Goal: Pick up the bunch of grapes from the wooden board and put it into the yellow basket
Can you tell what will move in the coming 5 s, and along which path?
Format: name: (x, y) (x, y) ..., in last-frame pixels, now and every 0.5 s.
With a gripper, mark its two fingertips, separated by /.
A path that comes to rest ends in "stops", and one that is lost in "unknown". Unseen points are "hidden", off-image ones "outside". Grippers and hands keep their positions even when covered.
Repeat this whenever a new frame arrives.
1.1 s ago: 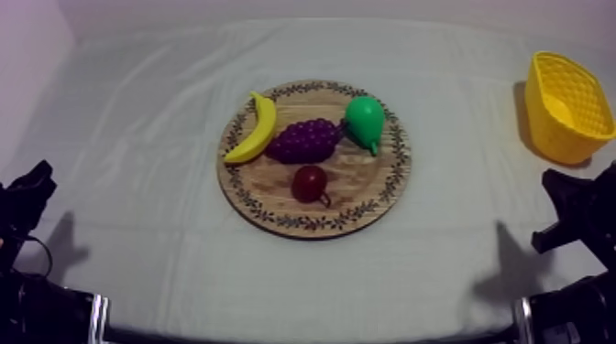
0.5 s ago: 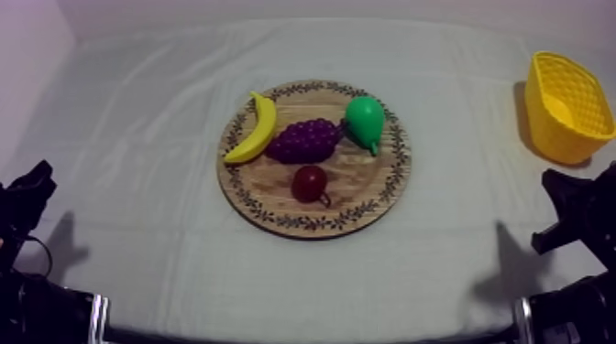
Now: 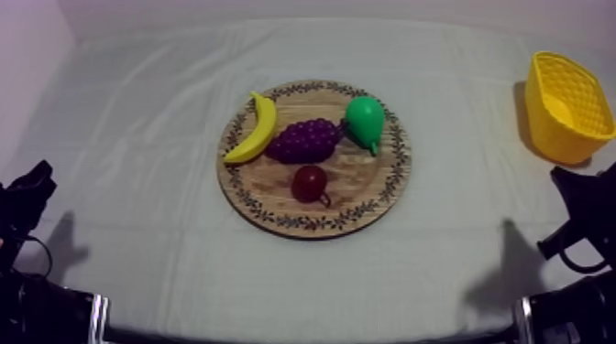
purple bunch of grapes: (306, 141) (306, 141) (306, 141) (306, 141) (306, 141) (306, 141) (306, 141) (306, 141) (302, 143) (292, 145) (288, 141)
robot's right gripper: (565, 180)/(565, 179) (589, 122)/(590, 122) (557, 11)/(558, 11) outside (404, 20)/(404, 20) (373, 43)/(381, 26) (351, 80)/(373, 26) (326, 106)/(346, 56) (315, 134)/(332, 87) (316, 155)/(332, 110) (316, 149)/(326, 117)

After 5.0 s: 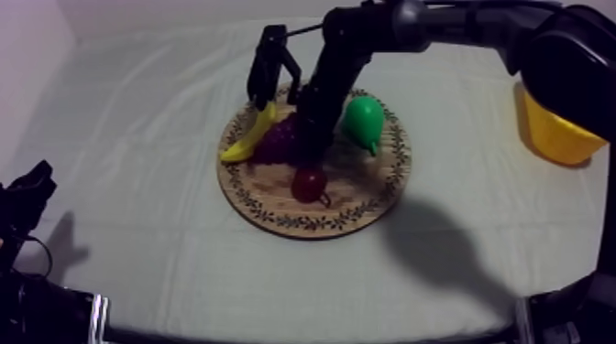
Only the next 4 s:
purple bunch of grapes: (288, 141) (315, 103) (415, 28) (526, 29) (569, 51) (564, 70) (560, 89) (556, 104) (556, 104)
robot's right gripper: (316, 149)/(326, 117) (340, 119)/(351, 89) (434, 57)/(454, 34) (535, 54)/(560, 45) (574, 73)/(599, 71) (581, 79)/outside (608, 70)/outside outside (614, 112)/outside

